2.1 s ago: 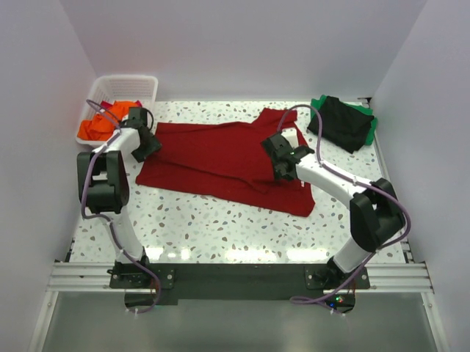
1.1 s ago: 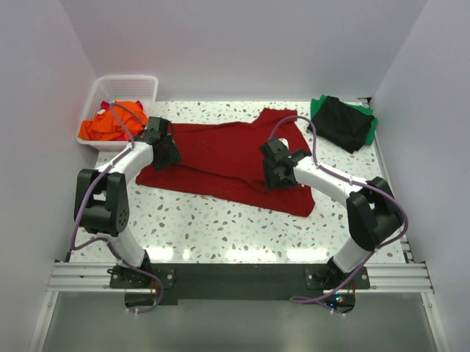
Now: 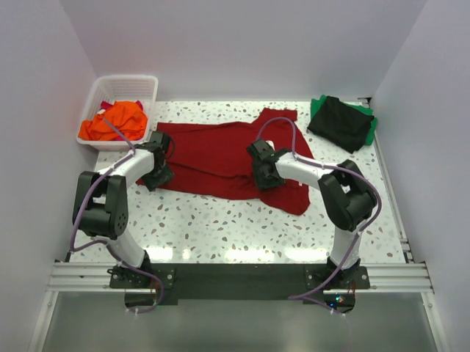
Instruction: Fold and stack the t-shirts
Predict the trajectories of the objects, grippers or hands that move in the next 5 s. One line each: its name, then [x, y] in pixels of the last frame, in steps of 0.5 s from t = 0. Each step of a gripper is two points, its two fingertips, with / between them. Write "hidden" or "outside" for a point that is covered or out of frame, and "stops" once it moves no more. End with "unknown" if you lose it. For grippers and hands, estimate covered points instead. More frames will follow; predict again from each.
robot's left gripper: [155, 190]/[165, 183] [154, 192]/[165, 185] [150, 192]/[161, 184] [146, 191]/[156, 183] [142, 195]/[152, 186] [140, 199]/[150, 190] [169, 177]/[178, 172] [209, 185]/[218, 182] [237, 183]/[246, 182] [243, 192]/[251, 191] [249, 190]/[253, 190]
robot's right gripper: [263, 187]/[275, 185] [265, 186]/[276, 183] [275, 196]/[287, 194] [277, 204]/[288, 202] [285, 216]/[297, 215] [294, 212]/[306, 212] [289, 197]/[302, 198] [295, 181]/[306, 184] stops

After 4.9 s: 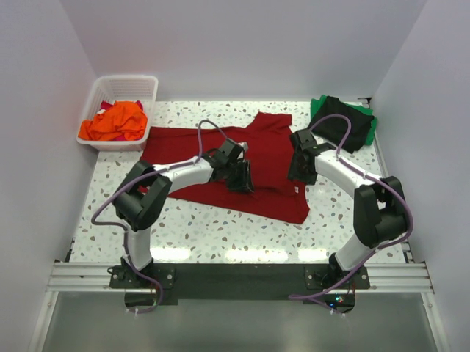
robot's left gripper: [247, 191]/[254, 190] [250, 187]/[250, 187] [254, 173]/[254, 173] [243, 169]/[251, 169] [241, 169]/[250, 168] [241, 166]/[250, 166] [241, 165]/[249, 164] [241, 162]/[249, 161] [240, 163]/[248, 162] [238, 164]/[246, 163] [236, 164]/[243, 164]
robot's right gripper: [294, 180]/[304, 183] [295, 179]/[305, 182] [295, 179]/[306, 182] [290, 183]/[301, 184] [289, 190]/[293, 190] [287, 191]/[291, 192] [289, 190]/[289, 190] [289, 177]/[289, 177] [288, 177]/[289, 177] [287, 176]/[287, 176] [281, 159]/[281, 159]

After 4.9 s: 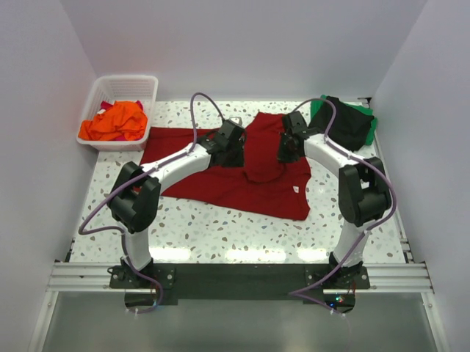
robot's left gripper: [236, 164]/[244, 163] [236, 165]/[244, 165] [243, 170]/[250, 171] [247, 181]/[251, 182] [248, 186]/[253, 187] [247, 174]/[251, 175] [240, 162]/[245, 162] [228, 150]/[233, 150] [212, 159]/[218, 159] [185, 169]/[190, 168] [165, 178]/[171, 175]
robot's right gripper: [281, 160]/[281, 160] [280, 153]/[280, 153] [284, 146]/[287, 147] [285, 148]/[288, 149] [282, 173]/[285, 174] [280, 175]/[283, 176] [276, 169]/[278, 170] [272, 161]/[273, 161] [268, 148]/[269, 148] [279, 157]/[284, 158] [279, 190]/[295, 190]

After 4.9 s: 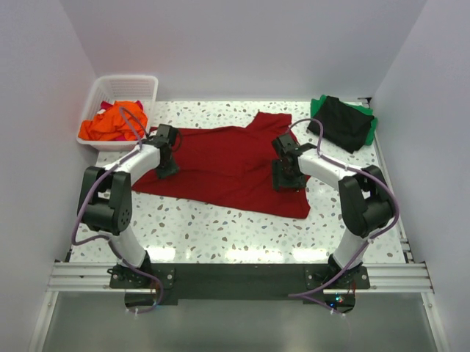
red t-shirt: [228, 166] [228, 166] [229, 168] [236, 174] [241, 179] [243, 180] [245, 182] [246, 183] [244, 186] stops
robot's left gripper: [166, 177]/[172, 175] [161, 181]/[167, 179] [154, 193]/[161, 189] [154, 209]/[160, 205] [154, 223]/[160, 219] [150, 196]/[156, 192] [157, 205]/[163, 202] [152, 215]/[158, 212] [151, 225]/[157, 222] [146, 210]/[151, 207] [157, 173]/[159, 171]
robot's right gripper: [279, 190]/[295, 189] [281, 196]/[296, 196] [287, 200]/[303, 201] [295, 204]/[310, 207] [301, 209]/[317, 212] [308, 210]/[324, 212] [306, 204]/[322, 207] [305, 210]/[320, 212] [304, 211]/[319, 213] [306, 205]/[321, 207] [301, 171]/[318, 175]

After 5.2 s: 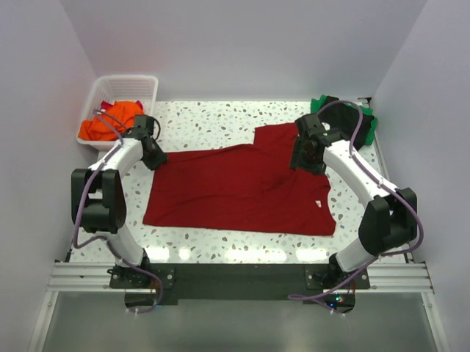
robot's left gripper: [161, 167]/[165, 164] [155, 160]/[161, 156] [158, 160]/[160, 159] [158, 155]/[158, 155] [154, 143]/[154, 143] [157, 151]/[161, 149] [157, 160]/[162, 157] [156, 160]/[161, 158] [156, 160]/[161, 158] [156, 162]/[162, 160] [154, 164]/[160, 162]
robot's right gripper: [296, 169]/[312, 173] [293, 170]/[308, 174] [292, 168]/[306, 172] [292, 169]/[306, 172] [283, 151]/[297, 154] [281, 148]/[294, 152] [281, 150]/[294, 153] [281, 150]/[294, 153] [281, 151]/[295, 154] [281, 154]/[295, 157] [281, 155]/[294, 158]

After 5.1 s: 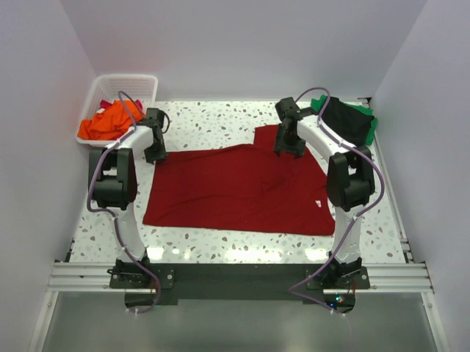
robot's left gripper: [154, 163]/[160, 162] [159, 159]/[164, 157] [159, 159]/[164, 158] [160, 158]/[160, 158] [159, 160]/[160, 159] [158, 161]/[159, 161] [158, 157]/[159, 157] [158, 157]/[160, 156] [160, 156]/[160, 156] [160, 150]/[160, 150] [158, 145]/[160, 145]

